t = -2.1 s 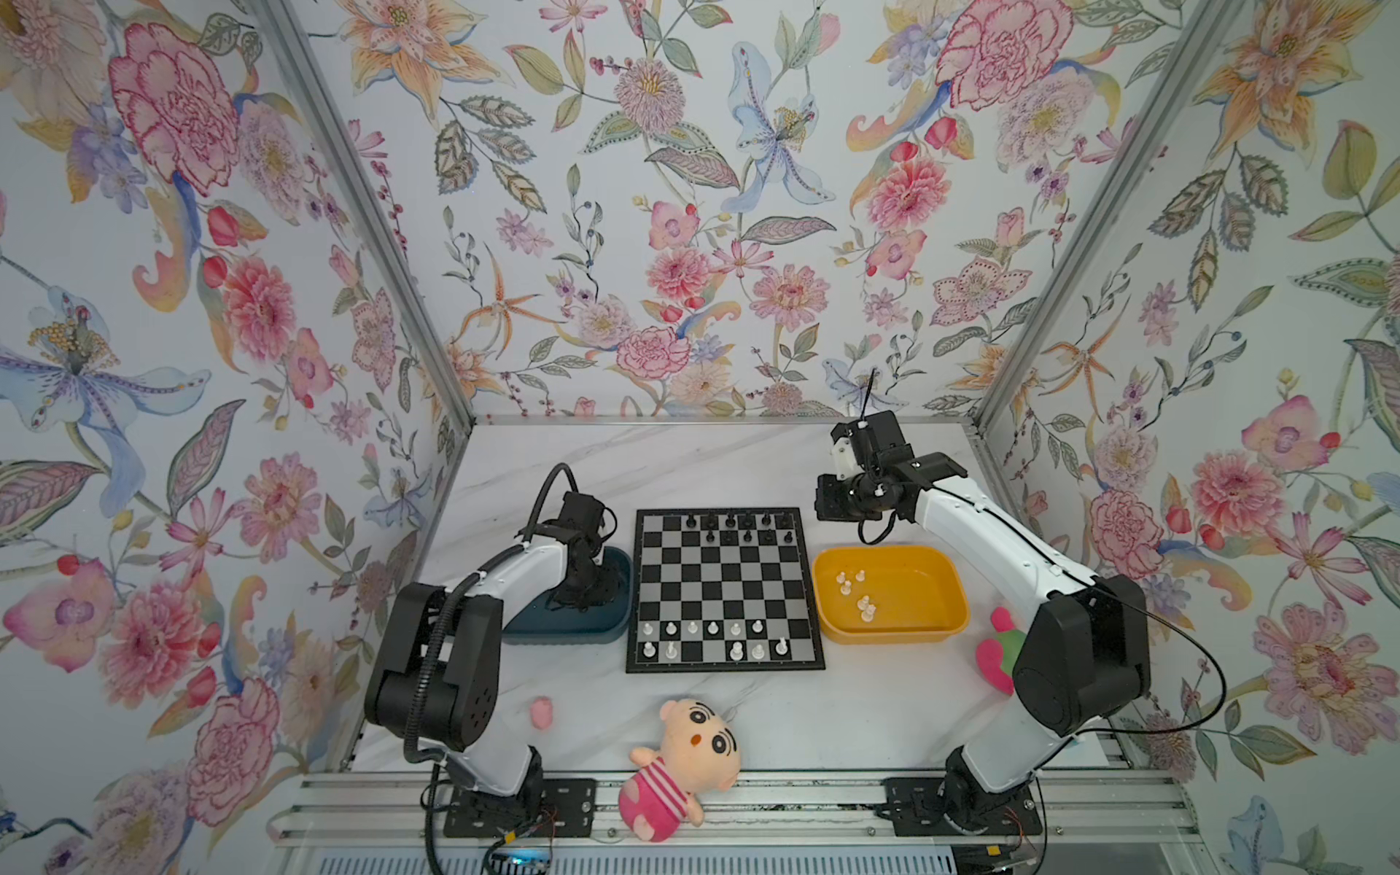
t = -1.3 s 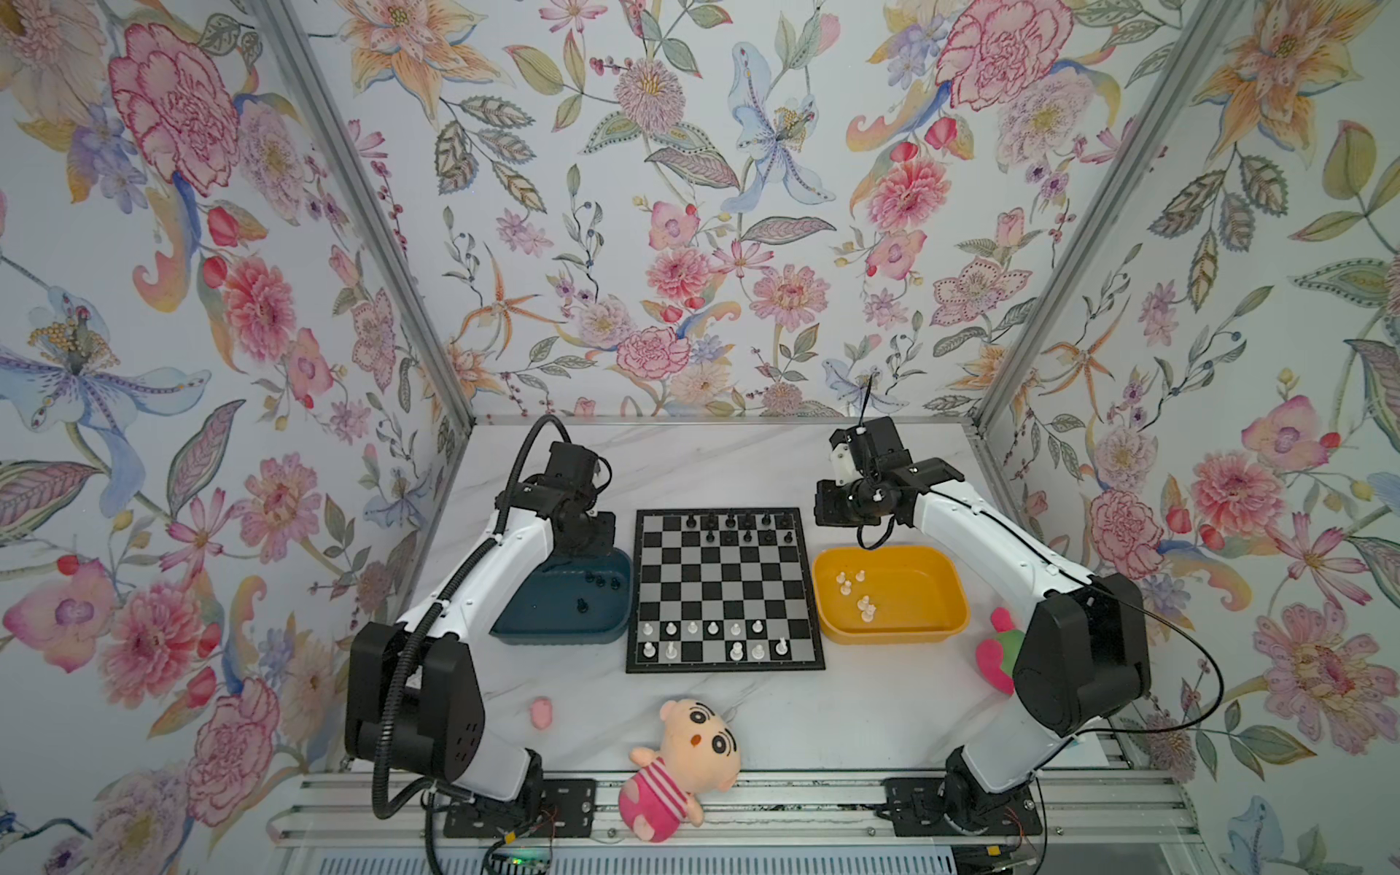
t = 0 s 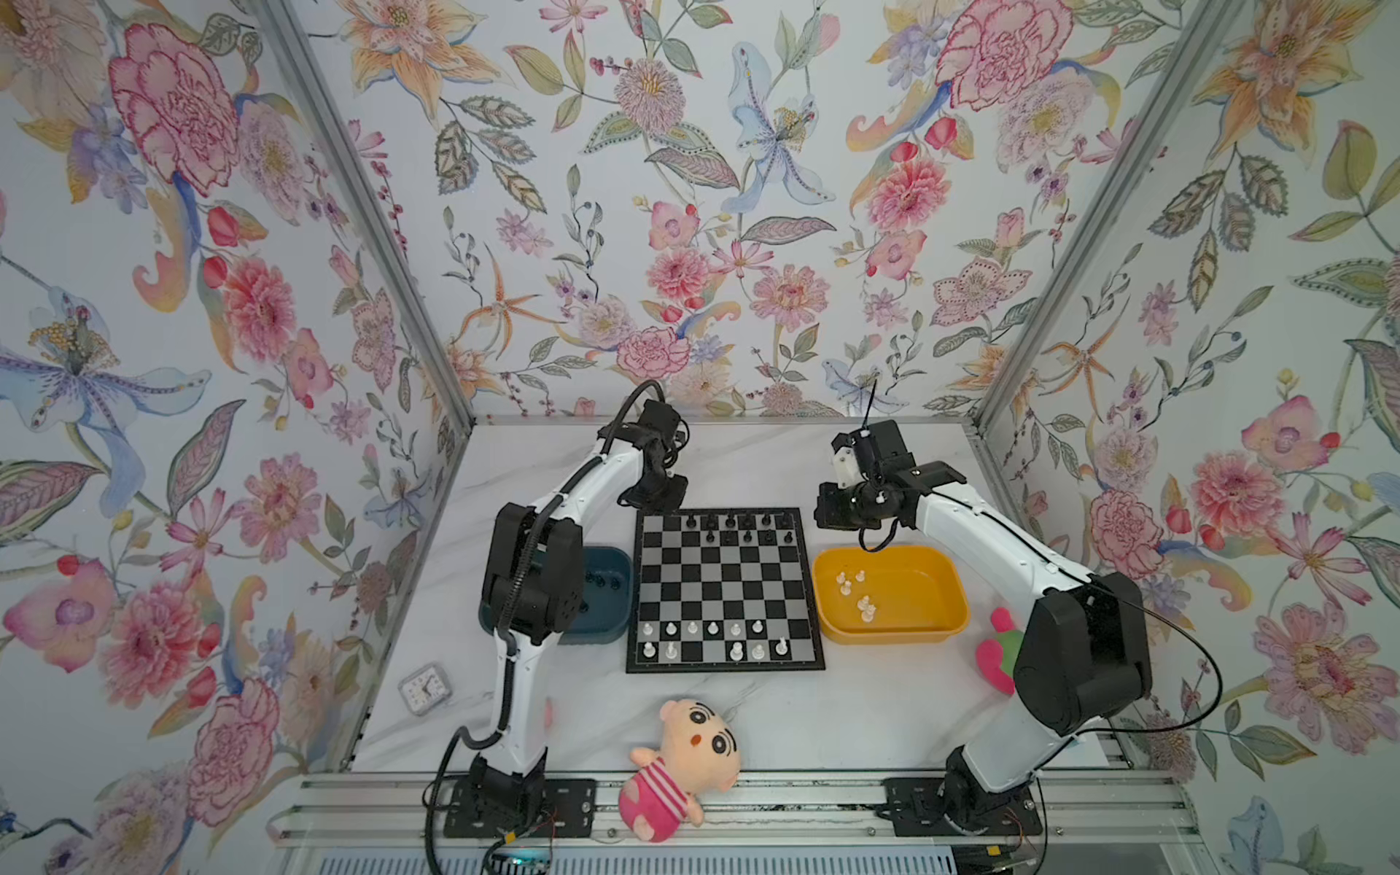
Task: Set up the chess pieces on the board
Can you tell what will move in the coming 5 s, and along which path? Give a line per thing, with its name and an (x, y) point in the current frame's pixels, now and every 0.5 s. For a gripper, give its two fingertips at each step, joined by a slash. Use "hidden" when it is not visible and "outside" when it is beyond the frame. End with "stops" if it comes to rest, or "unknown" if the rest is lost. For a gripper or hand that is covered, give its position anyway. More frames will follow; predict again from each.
robot's left gripper: (665, 507)/(668, 508) (667, 514)/(670, 515) (667, 516)/(670, 517) (670, 516)/(673, 517) (669, 516)/(673, 517) (667, 516)/(678, 519) (668, 512)/(679, 515) (667, 504)/(678, 507) (627, 506)/(640, 509) (578, 599)/(593, 598) (570, 608)/(584, 605)

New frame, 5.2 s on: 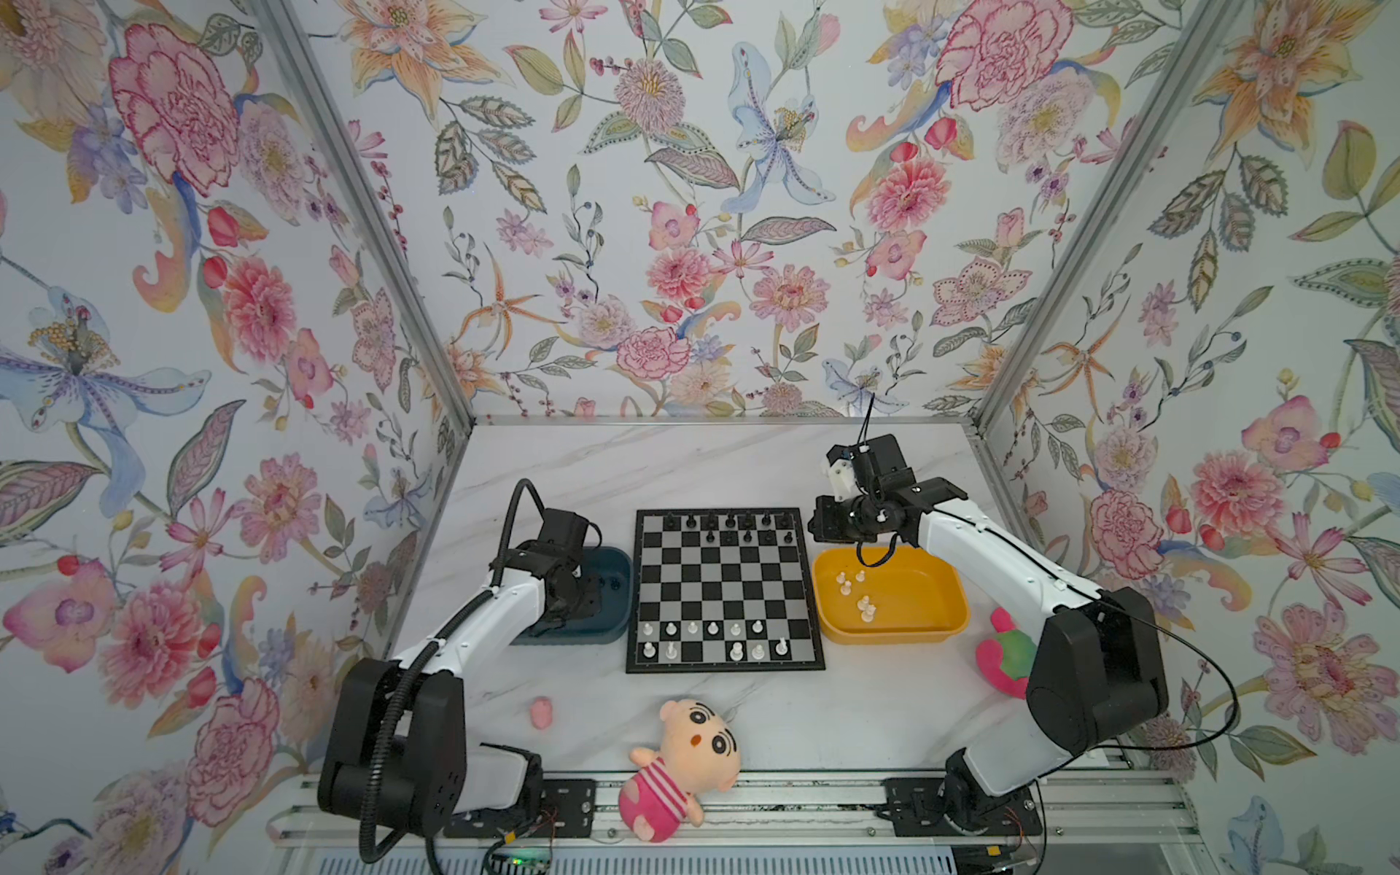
robot's left gripper: (572, 606)/(586, 603) (575, 602)/(589, 599) (573, 600)/(588, 597) (573, 601)/(588, 598) (575, 602)/(587, 600) (579, 604)/(589, 603) (582, 601)/(587, 600) (578, 580)/(583, 580) (579, 545)/(584, 545) (611, 514)/(616, 514) (643, 505)/(648, 505)

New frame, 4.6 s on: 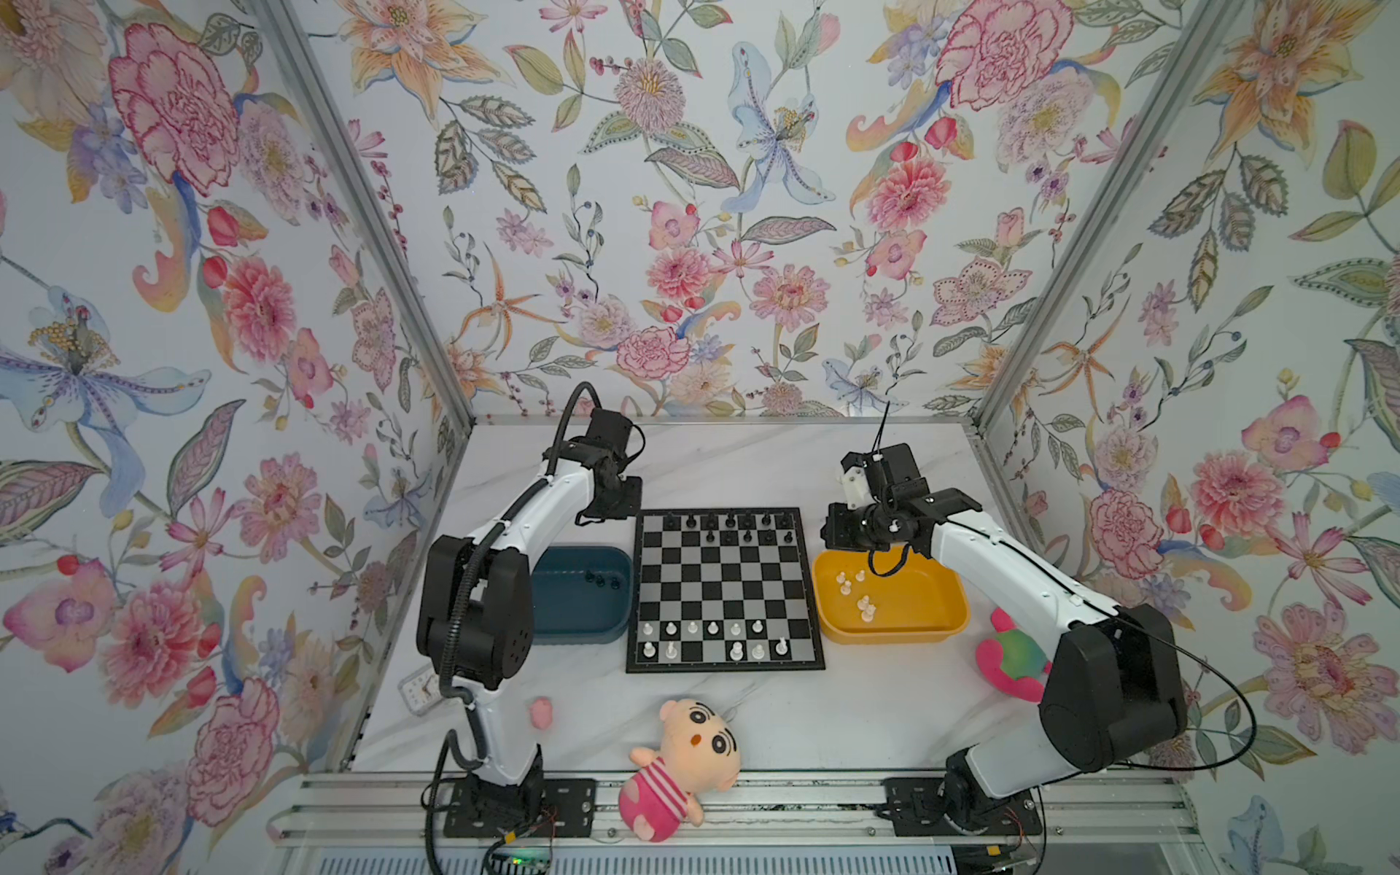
robot's left gripper: (619, 508)/(624, 509) (646, 509)/(651, 510) (650, 509)/(654, 510) stops

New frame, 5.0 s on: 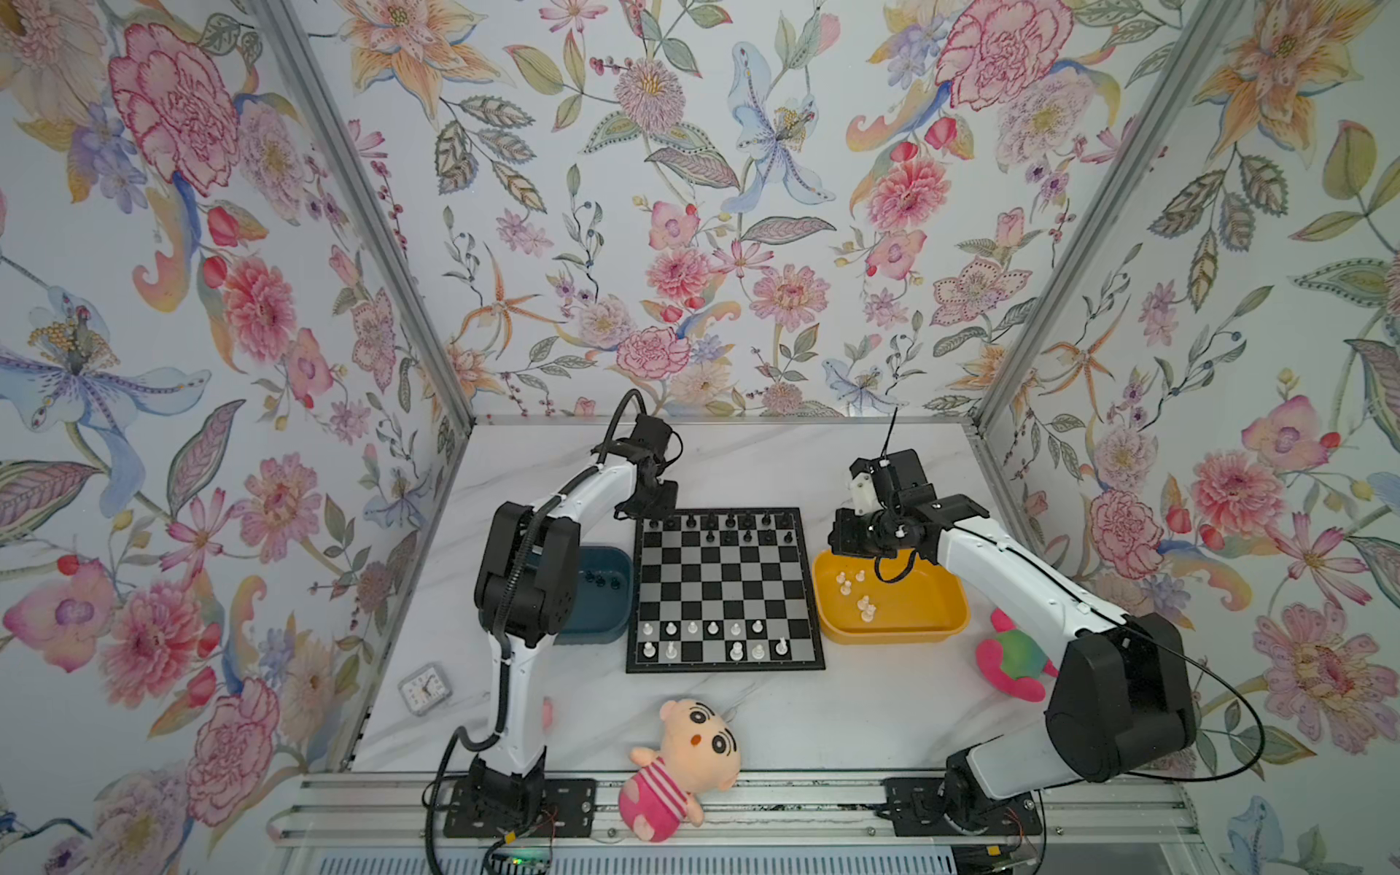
robot's left gripper: (651, 511)/(664, 512) (646, 480)/(659, 481) (626, 450)/(647, 453) (586, 449)/(621, 453) stops
robot's right gripper: (829, 540)/(831, 540) (829, 539)/(831, 540) (837, 535)/(841, 535) (846, 526)/(856, 527) (874, 533)/(885, 534) (864, 561)/(872, 562) (858, 568)/(866, 568) stops

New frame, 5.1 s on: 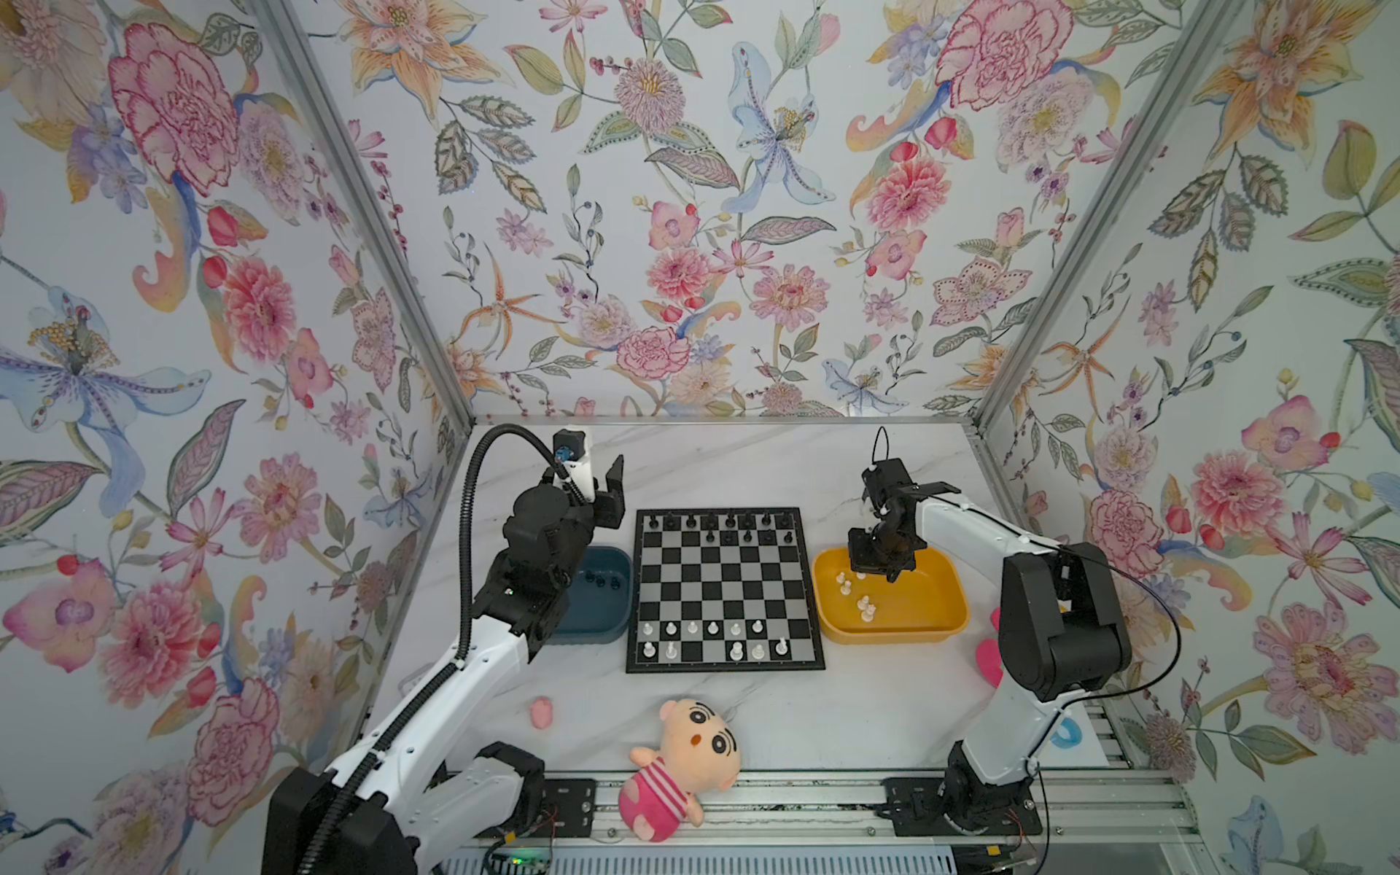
white chess piece: (860, 573) hidden hidden hidden hidden (779, 624) stops
robot's right gripper: (861, 569)/(863, 570) (859, 557)/(862, 557) (828, 566)/(830, 565) (791, 588)/(793, 588) (780, 608)/(782, 608) (778, 619)/(779, 619) (776, 622)/(778, 621) (775, 622)/(777, 621) (773, 630)/(780, 628) (774, 626)/(784, 622) (785, 579)/(796, 576)

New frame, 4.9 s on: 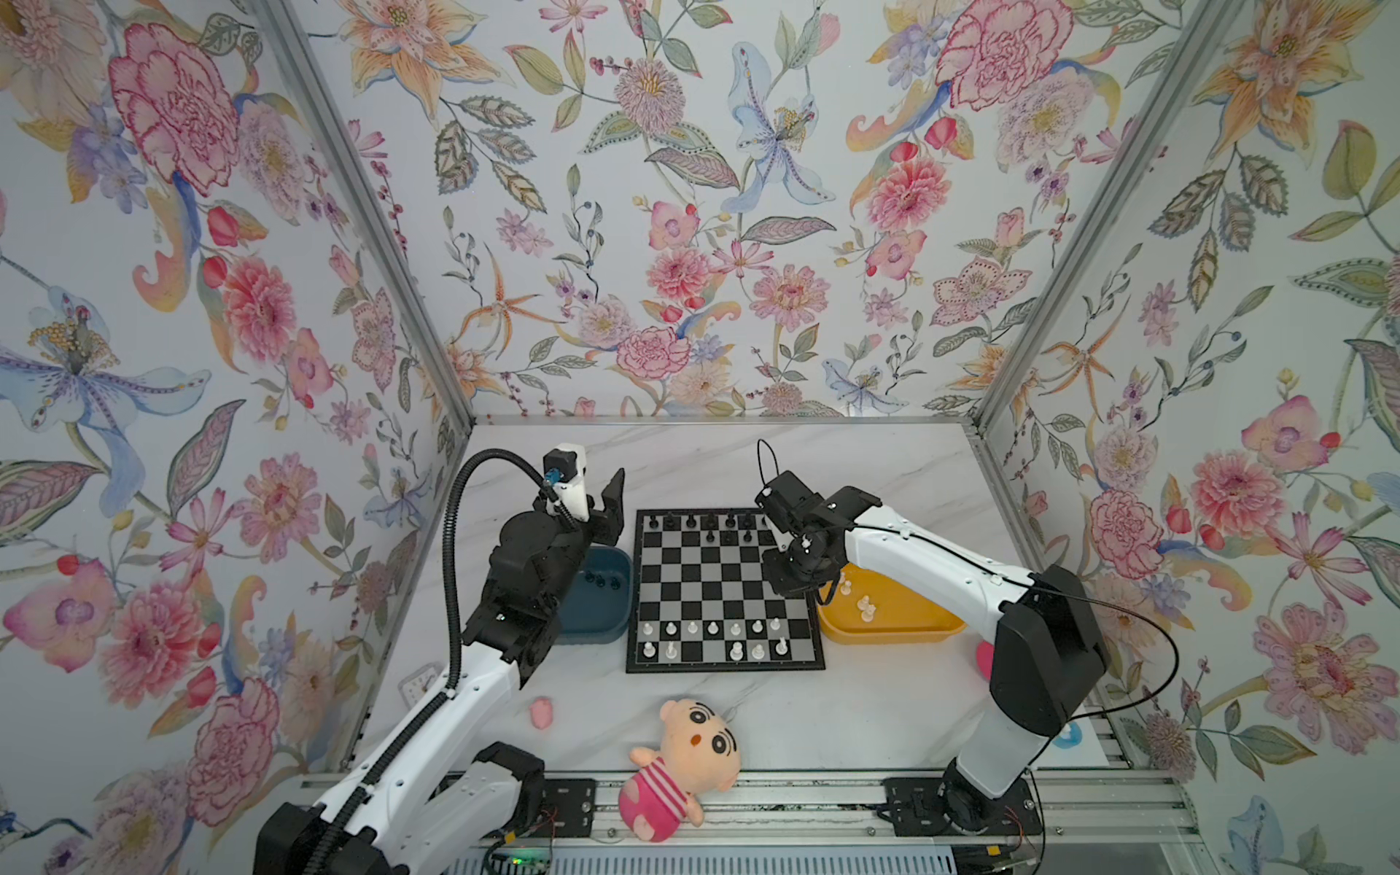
robot's right gripper: (779, 586)/(791, 583) (832, 563)/(843, 562) (848, 566)/(858, 565) (840, 568)/(849, 568) (838, 573)/(846, 573) (839, 575)/(847, 575) (840, 577)/(845, 577) (841, 577)/(844, 577) (843, 576)/(845, 576) (847, 563)/(850, 563) (832, 567)/(835, 566)

